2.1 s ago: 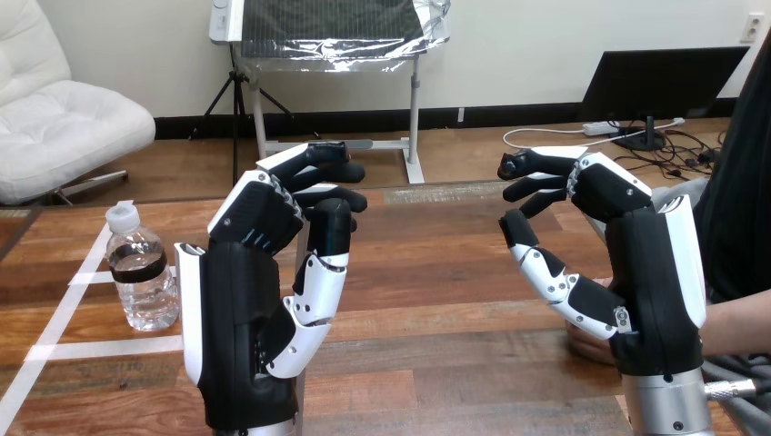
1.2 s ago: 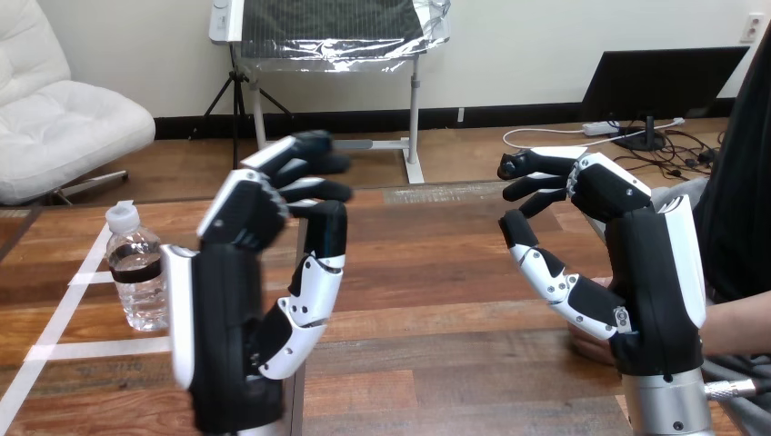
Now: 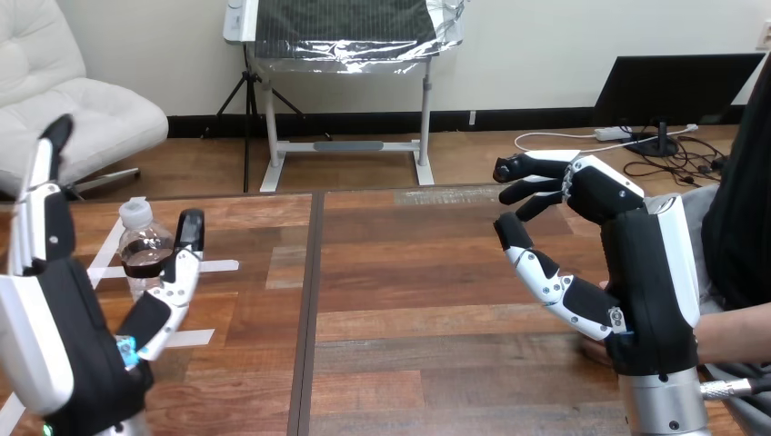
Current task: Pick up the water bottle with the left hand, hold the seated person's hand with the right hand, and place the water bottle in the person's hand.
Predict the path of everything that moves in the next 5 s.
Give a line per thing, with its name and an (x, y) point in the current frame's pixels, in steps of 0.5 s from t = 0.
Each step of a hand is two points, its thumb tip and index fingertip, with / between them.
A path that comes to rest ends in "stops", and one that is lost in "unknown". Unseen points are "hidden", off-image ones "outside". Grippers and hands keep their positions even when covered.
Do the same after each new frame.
left robot hand: (193, 212)/(66, 117) (190, 201)/(33, 118) (194, 199)/(43, 133) (214, 196)/(100, 143) (223, 199)/(123, 154) (224, 194)/(128, 152) (227, 193)/(134, 157) (222, 201)/(132, 167) (222, 204)/(131, 170) (221, 205)/(134, 174) (221, 206)/(138, 178)

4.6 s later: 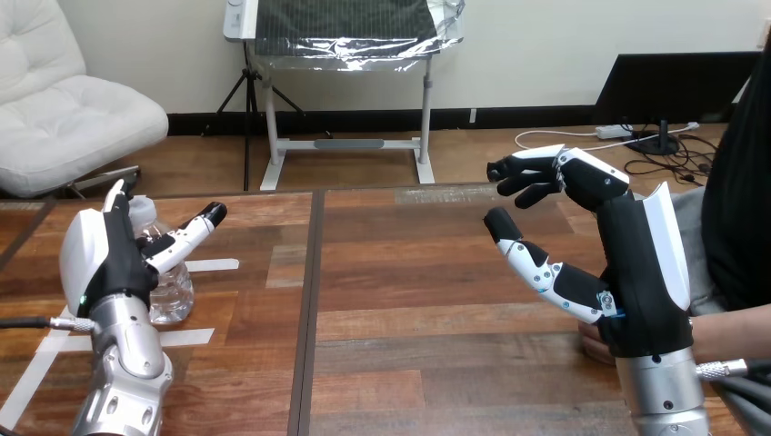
clear water bottle with black band: (158, 265) (162, 266) (167, 266) (172, 266) (178, 266) (181, 267) (185, 268) (192, 271) (200, 273) (208, 276) (216, 277)
left robot hand: (220, 205)/(135, 175) (221, 206)/(138, 179) (222, 207)/(142, 183) (224, 204)/(149, 184) (229, 198)/(158, 178) (236, 193)/(166, 171) (242, 196)/(172, 171) (251, 202)/(182, 175) (260, 208)/(192, 179) (267, 213)/(199, 182) (274, 217)/(207, 185)
human hand (person's right hand) on the left: outside outside (569, 61)/(561, 92) (561, 115)/(554, 139) (554, 159)/(548, 179) (550, 174)/(548, 191) (545, 190)/(553, 204) (545, 196)/(564, 211) (545, 202)/(575, 218) stops

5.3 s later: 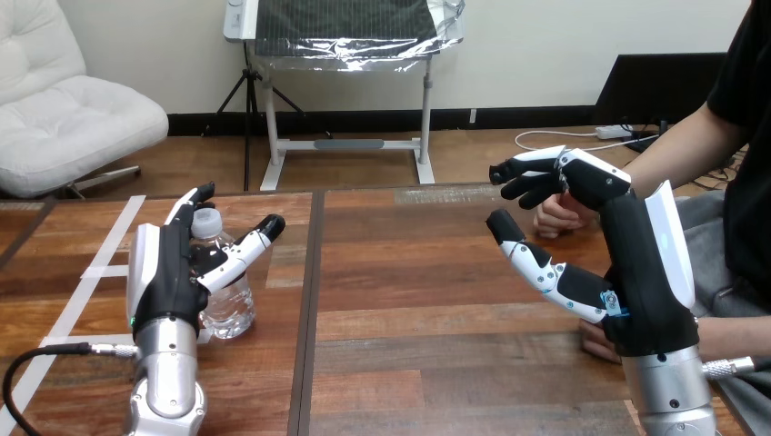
left robot hand: (279, 218)/(213, 185) (287, 218)/(220, 184) (288, 218)/(221, 183) (288, 222)/(213, 184) (282, 237)/(206, 197) (273, 259)/(203, 217) (265, 281)/(201, 237) (268, 288)/(205, 244) (271, 295)/(208, 251) (277, 292)/(214, 251) (280, 285)/(222, 251)

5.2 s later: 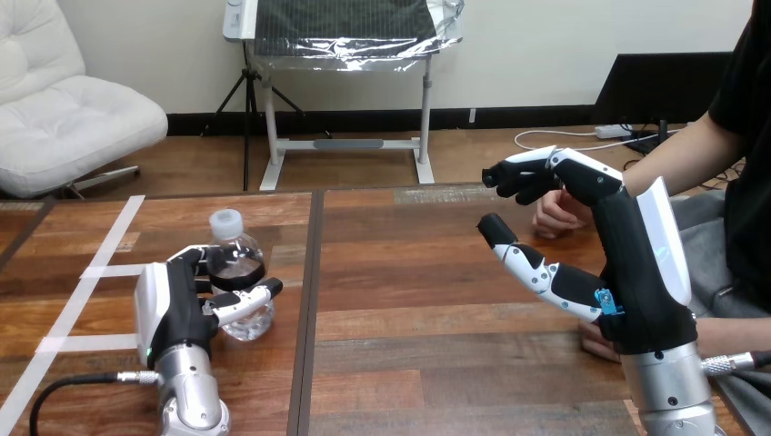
clear water bottle with black band: (239, 278) (236, 282) (241, 281) (246, 277) (247, 272) (253, 266) (272, 269) (290, 274) (301, 269) (307, 249) (317, 222)
left robot hand: (279, 283)/(225, 252) (275, 282)/(218, 258) (280, 280)/(222, 257) (286, 277)/(228, 253) (288, 271)/(232, 248) (294, 265)/(237, 241) (313, 270)/(254, 243) (333, 278)/(272, 246) (346, 274)/(283, 239) (355, 255)/(290, 216) (366, 230)/(298, 185)
right robot hand: (484, 218)/(484, 177) (484, 218)/(484, 178) (485, 220)/(486, 180) (486, 222)/(487, 181) (487, 222)/(488, 181) (487, 222)/(488, 181) (489, 224)/(489, 179) (488, 239)/(490, 177) (500, 280)/(501, 188) (551, 325)/(539, 216) (625, 357)/(600, 246)

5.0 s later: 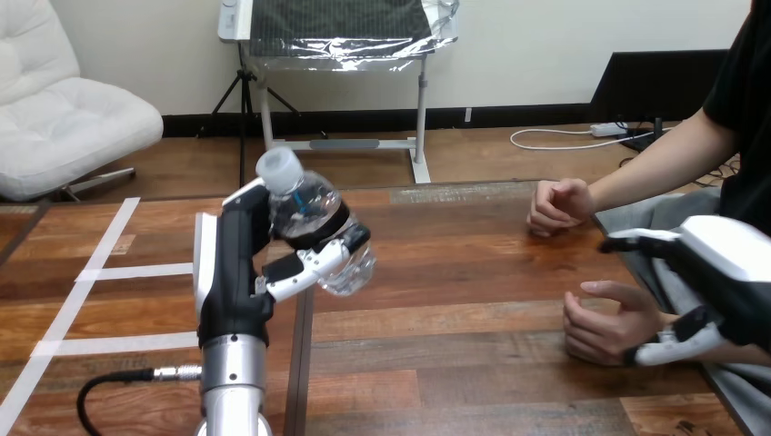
right robot hand: (625, 357)/(600, 246) (658, 358)/(635, 248) (675, 374)/(651, 260) (683, 390)/(656, 277) (689, 401)/(656, 294) (698, 408)/(664, 304) (708, 413)/(672, 313) (708, 407)/(676, 313) (707, 400)/(677, 314) (705, 394)/(676, 314) (700, 387)/(674, 312)

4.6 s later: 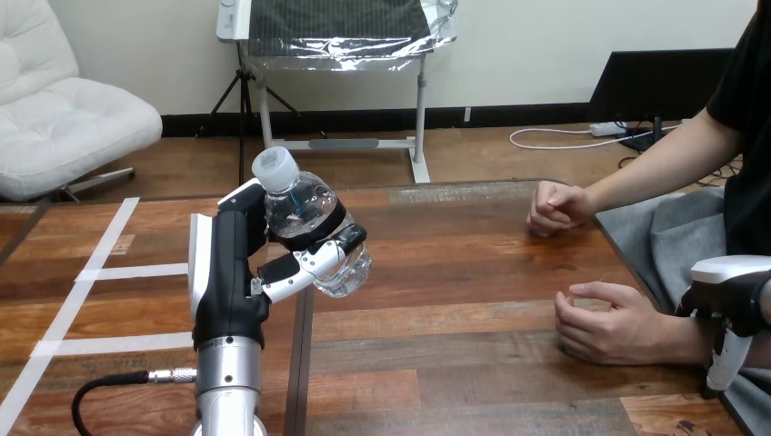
clear water bottle with black band: (311, 223) (310, 222) (309, 222) (306, 222) (303, 222) (302, 221) (303, 220) (302, 221) (297, 222) (291, 222) (290, 222)
left robot hand: (363, 230)/(292, 187) (362, 230)/(291, 187) (361, 229)/(290, 187) (357, 228)/(286, 187) (355, 228)/(284, 187) (354, 227)/(283, 187) (356, 226)/(284, 187) (354, 227)/(283, 187) (349, 227)/(278, 188) (343, 226)/(272, 188) (342, 226)/(271, 188)
right robot hand: (705, 393)/(676, 314) (699, 386)/(673, 312) (693, 380)/(671, 309) (682, 373)/(665, 305) (672, 369)/(654, 300) (650, 356)/(638, 289) (630, 347)/(627, 278) (624, 345)/(623, 276) stops
human hand (person's left hand) on the right: (570, 289)/(559, 294) (567, 287)/(556, 292) (564, 285)/(554, 291) (563, 283)/(553, 288) (562, 282)/(553, 287) (558, 277)/(551, 282) (554, 270)/(546, 274) (550, 264)/(543, 269) (549, 262)/(542, 267) (548, 264)/(542, 268) (541, 266)/(537, 268)

